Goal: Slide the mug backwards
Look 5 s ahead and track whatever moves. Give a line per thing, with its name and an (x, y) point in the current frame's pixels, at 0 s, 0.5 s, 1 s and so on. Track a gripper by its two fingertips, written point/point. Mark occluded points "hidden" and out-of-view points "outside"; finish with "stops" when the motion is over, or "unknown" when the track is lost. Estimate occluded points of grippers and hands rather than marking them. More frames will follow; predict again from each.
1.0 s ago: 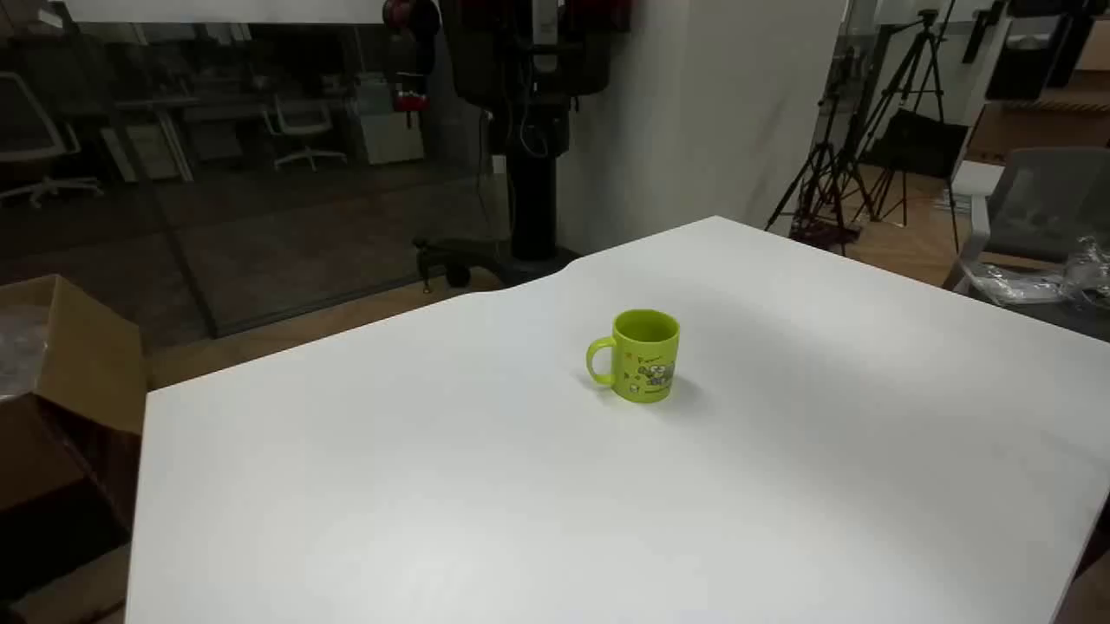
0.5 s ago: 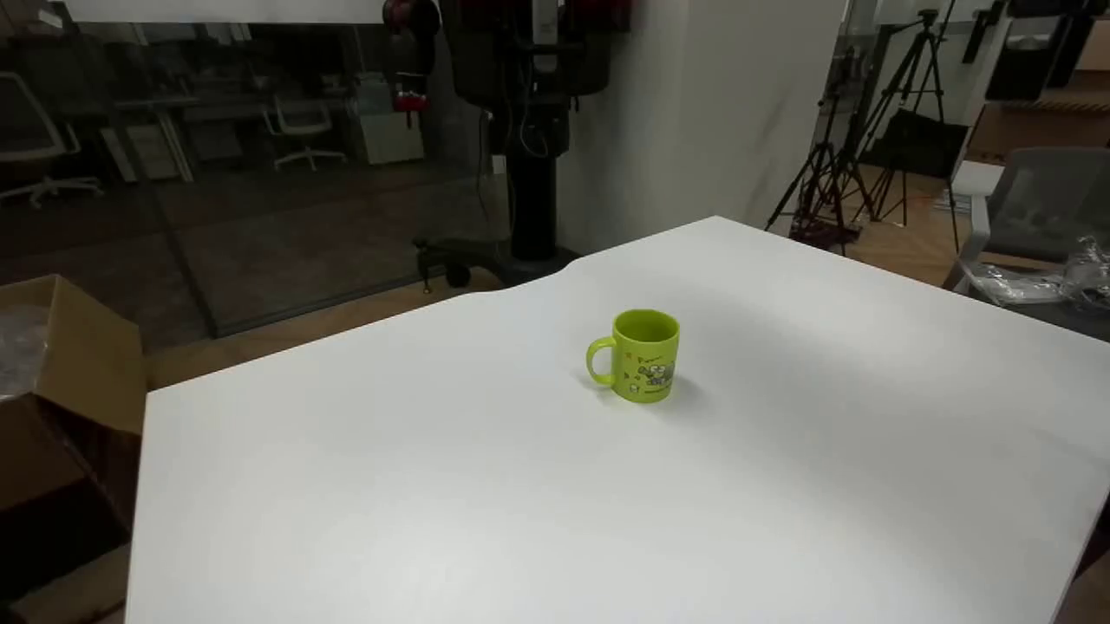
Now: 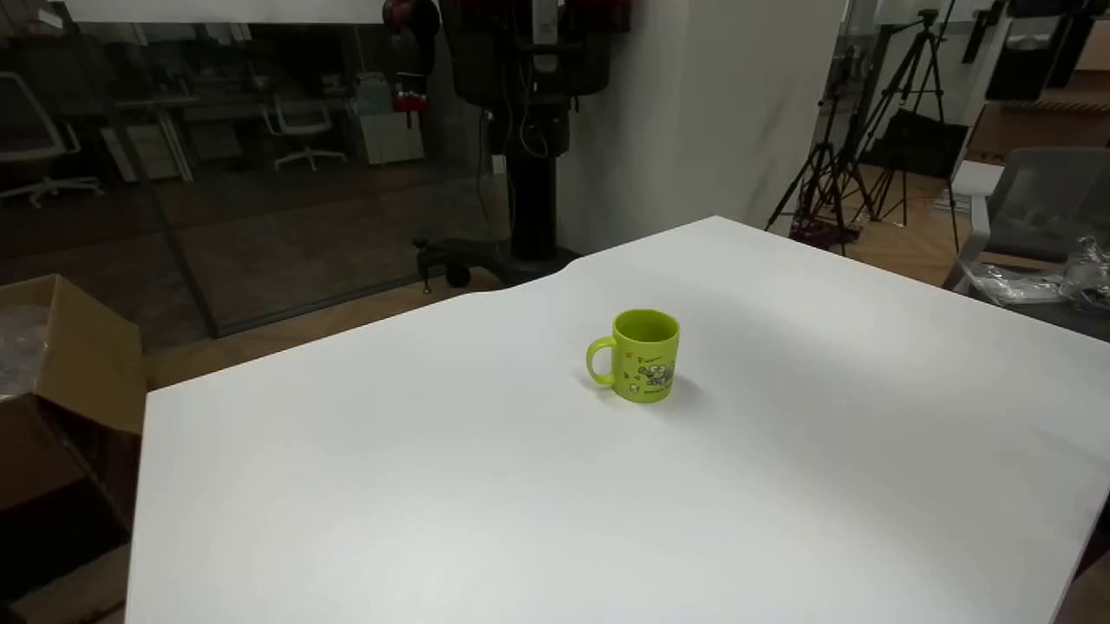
green mug: (642, 355) (642, 355) (642, 355) (642, 355) (642, 355) (642, 355) (642, 355) (636, 353) (622, 347) (609, 344) (605, 341)
gripper: (1039, 84)/(1007, 96) (973, 104)/(930, 118) (818, 189)/(762, 207) (776, 214)/(720, 232) (755, 256)/(705, 279) (725, 284)/(678, 308) (705, 292)/(658, 314) (674, 309)/(629, 331) (645, 320)/(621, 332) (632, 324)/(627, 327) (632, 325)/(627, 328)

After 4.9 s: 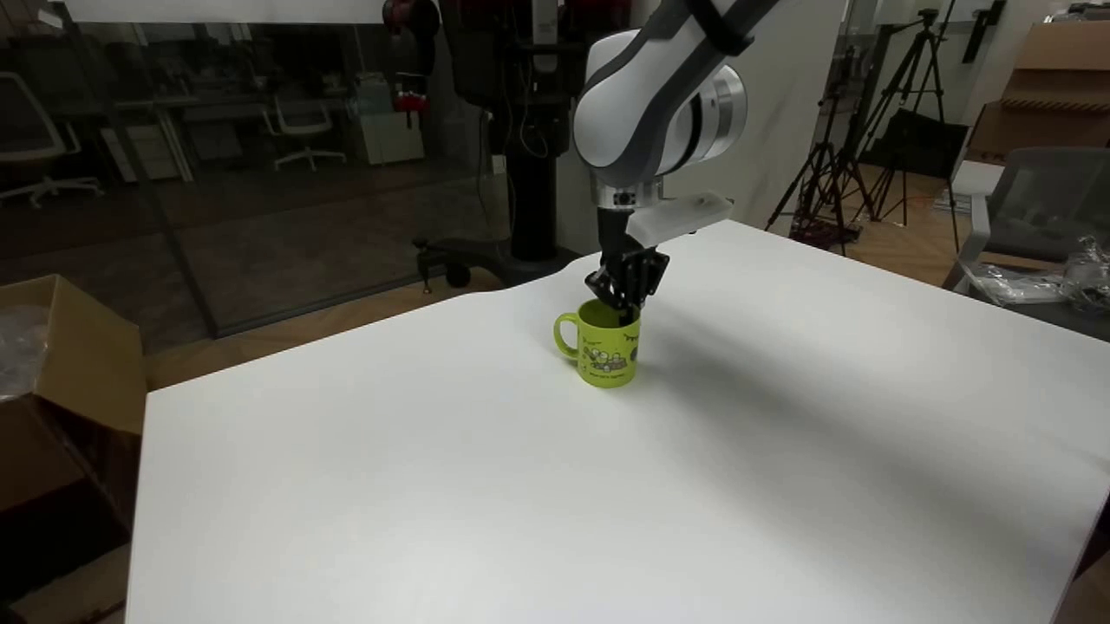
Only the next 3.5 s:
green mug: (605, 341) (607, 343) (638, 366) (689, 394) (698, 398) (706, 402) stops
gripper: (632, 325)/(627, 327) (632, 325)/(627, 328) (667, 348)/(661, 351) (718, 373)/(713, 375) (737, 377)/(730, 378) (742, 392)/(735, 393) (763, 375)/(725, 378) (764, 340)/(700, 347)

